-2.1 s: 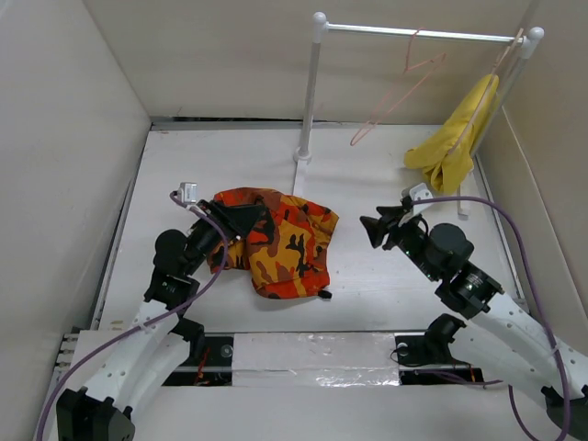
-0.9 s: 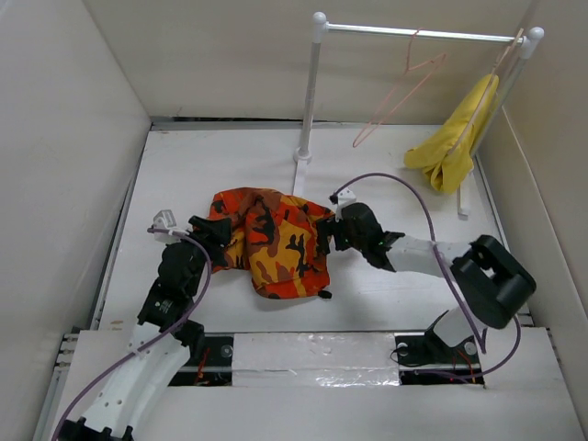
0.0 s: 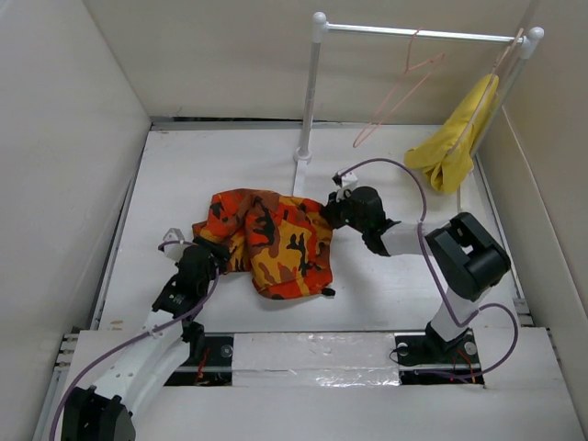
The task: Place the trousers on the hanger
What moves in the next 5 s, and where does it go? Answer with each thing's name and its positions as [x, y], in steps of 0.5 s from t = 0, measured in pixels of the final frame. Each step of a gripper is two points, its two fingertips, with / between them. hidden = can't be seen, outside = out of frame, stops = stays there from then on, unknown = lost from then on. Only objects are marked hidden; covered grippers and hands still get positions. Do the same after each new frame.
orange camouflage trousers: [271, 240] [296, 220] [322, 233] [325, 238] [325, 239] [325, 239] [319, 233] [314, 237] [317, 240] [318, 225] [330, 242]
robot's left gripper: [215, 259]/[224, 248] [204, 207]/[205, 205] [251, 137]/[260, 133] [242, 210]/[261, 202] [212, 255]/[226, 242] [221, 246]/[227, 241] [203, 184]/[205, 182] [176, 164]/[179, 161] [171, 181]/[174, 179] [142, 157]/[160, 142] [177, 188]/[191, 175]
robot's right gripper: [320, 210]/[320, 210] [378, 189]/[378, 189] [426, 201]/[426, 201] [433, 206]/[433, 206] [425, 204]/[425, 204] [418, 204]/[418, 204] [418, 203]/[418, 203] [433, 199]/[433, 199] [439, 197]/[439, 197] [456, 210]/[456, 210] [448, 215]/[448, 215]

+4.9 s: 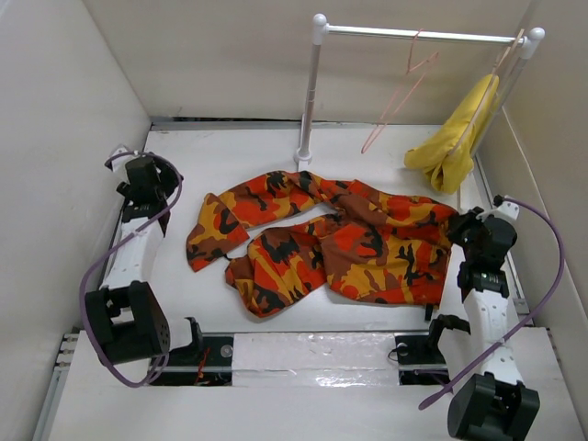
orange camouflage trousers: [330, 242] [330, 242] [330, 242] [334, 240] [315, 210] [336, 224] [351, 233] stops
robot's left gripper: [156, 192]/[174, 174] [241, 216]/[249, 212] [230, 236]/[243, 231] [233, 210]/[235, 209] [115, 78]/[119, 75] [126, 168]/[128, 166] [136, 127]/[138, 125] [141, 195]/[147, 184] [158, 173]/[170, 158] [166, 191]/[176, 177] [172, 185]/[177, 178]
robot's right gripper: [451, 216]/[451, 216] [444, 214]/[444, 214] [441, 215]/[441, 215] [439, 214]/[439, 214] [460, 188]/[460, 188] [495, 209]/[495, 209] [504, 204]/[504, 204] [494, 214]/[494, 214] [472, 205]/[472, 205] [469, 205]/[469, 205] [467, 205]/[467, 205]

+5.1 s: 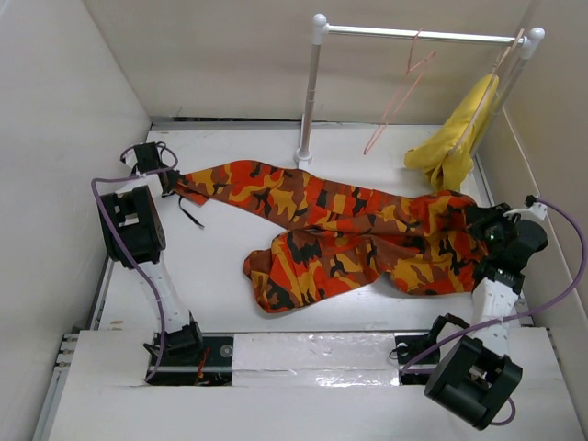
orange camouflage trousers: [349, 232] [344, 222] [335, 227] [333, 227] [331, 227] [334, 227] [334, 227] [332, 226] [324, 223] [322, 231] [318, 232]
robot's left gripper: [173, 183]/[176, 178] [154, 100]/[155, 98] [160, 189]/[161, 186] [143, 195]/[153, 176] [250, 172]/[253, 171] [234, 262]/[251, 256] [232, 266]/[247, 260] [234, 260]/[236, 259] [180, 210]/[182, 208] [182, 238]/[184, 235] [179, 250]/[185, 238]
robot's right gripper: [467, 205]/[467, 205] [463, 201]/[463, 201] [463, 203]/[463, 203] [462, 192]/[463, 193] [436, 182]/[436, 182] [371, 219]/[371, 219] [362, 227]/[364, 226] [361, 229]/[363, 227] [363, 257]/[366, 256] [366, 250]/[369, 250] [368, 251]/[372, 250]

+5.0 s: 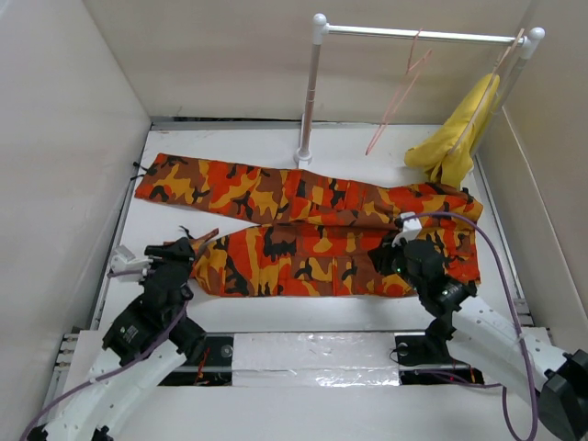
robot's left gripper: [179, 250]/[185, 238] [226, 201]/[242, 199] [215, 223]/[238, 226] [213, 232]/[231, 236] [208, 236]/[222, 238] [209, 236]/[212, 236] [129, 205]/[131, 202] [112, 209]/[114, 207] [121, 210]/[123, 209] [120, 215]/[122, 214] [125, 220]/[127, 219]
robot's right gripper: [368, 251]/[372, 250] [370, 246]/[370, 246] [370, 244]/[373, 243] [369, 245]/[373, 243] [369, 245]/[373, 244] [369, 247]/[372, 246] [378, 245]/[378, 245] [365, 257]/[376, 257] [343, 285]/[350, 285] [406, 240]/[414, 244] [387, 255]/[387, 255]

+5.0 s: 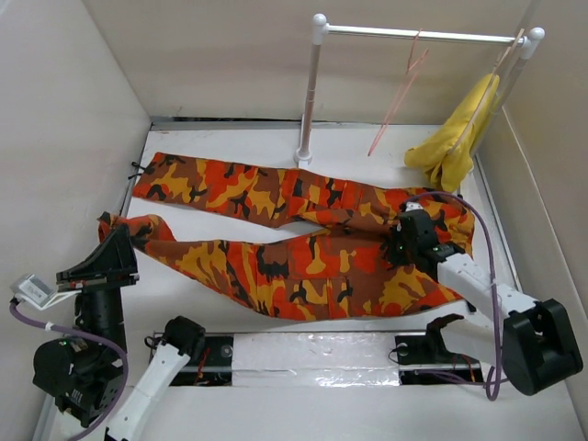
orange camouflage trousers: [312, 239] [312, 239] [309, 229] [306, 226] [306, 226] [307, 226] [322, 227] [325, 241] [318, 235] [291, 219] [296, 204]
robot's left gripper: [123, 221]/[125, 220] [120, 224]/[122, 223] [126, 223]/[129, 222] [128, 222]/[130, 221] [126, 221]/[129, 221] [126, 221]/[128, 221] [120, 222]/[122, 221] [93, 225]/[94, 223] [169, 175]/[171, 173] [103, 164]/[105, 160] [108, 160]/[110, 157]
robot's right gripper: [386, 255]/[386, 255] [444, 245]/[444, 245] [422, 221]/[422, 221] [434, 210]/[446, 216] [444, 250]/[462, 272] [449, 255]/[451, 258] [474, 245]/[474, 245] [490, 249]/[490, 249] [478, 237]/[478, 237] [479, 221]/[479, 221] [478, 195]/[478, 195]

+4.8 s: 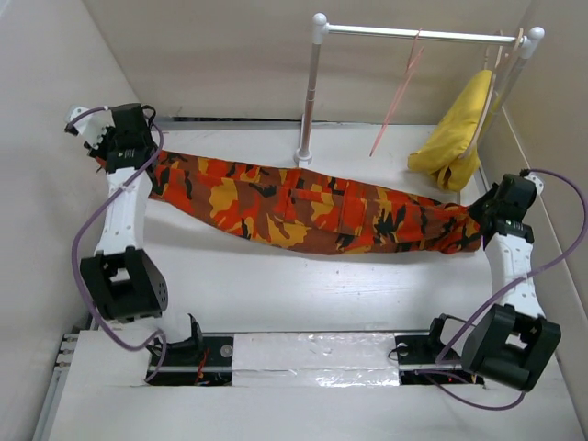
orange camouflage trousers: [294, 206] [300, 200] [305, 192] [310, 194] [311, 195] [311, 195] [312, 196] [310, 205] stops
robot's left gripper: [105, 156]/[107, 153] [110, 147]/[112, 145] [130, 139]/[133, 136] [136, 141]/[150, 131] [148, 176]/[162, 163] [166, 203]/[180, 189] [170, 196]/[172, 194] [151, 227]/[162, 216] [138, 218]/[147, 208] [131, 220]/[140, 208] [135, 209]/[139, 203]
robot's right gripper: [477, 207]/[477, 207] [473, 187]/[473, 187] [468, 178]/[468, 178] [460, 165]/[474, 177] [445, 179]/[460, 190] [427, 213]/[437, 217] [409, 222]/[420, 225] [395, 227]/[406, 228] [382, 234]/[382, 234] [368, 244]/[370, 243] [362, 244]/[364, 244]

